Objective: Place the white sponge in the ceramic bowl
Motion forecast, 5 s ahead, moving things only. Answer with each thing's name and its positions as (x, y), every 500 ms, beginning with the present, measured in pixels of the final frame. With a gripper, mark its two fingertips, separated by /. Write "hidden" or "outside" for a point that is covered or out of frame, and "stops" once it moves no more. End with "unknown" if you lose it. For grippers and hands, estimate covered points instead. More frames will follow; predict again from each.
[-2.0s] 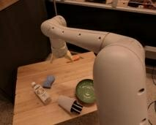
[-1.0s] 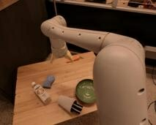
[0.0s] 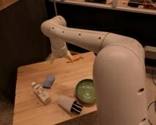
robot's right gripper: (71, 63)/(52, 65) (71, 63)/(52, 65) (71, 62)/(52, 63) (78, 57)/(58, 54) (77, 63)/(58, 61) (74, 75)/(56, 74) (68, 83)/(52, 83) (62, 83)/(47, 83) (55, 74)/(40, 77) (57, 75)/(41, 77) (62, 80)/(46, 80)

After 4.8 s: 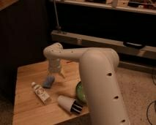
blue-gray sponge: (49, 82) (49, 82) (49, 82) (48, 82) (49, 81) (51, 79) (52, 76) (61, 74) (73, 73) (80, 76) (84, 80)
robot's right gripper: (62, 79)/(46, 79) (59, 81)/(43, 81) (57, 84)/(41, 84) (56, 85)/(40, 85) (54, 84)/(38, 85) (50, 86)/(43, 86) (48, 82)/(47, 82) (58, 77)/(57, 77) (70, 75)/(69, 75) (78, 80)/(77, 80) (82, 85)/(74, 84)

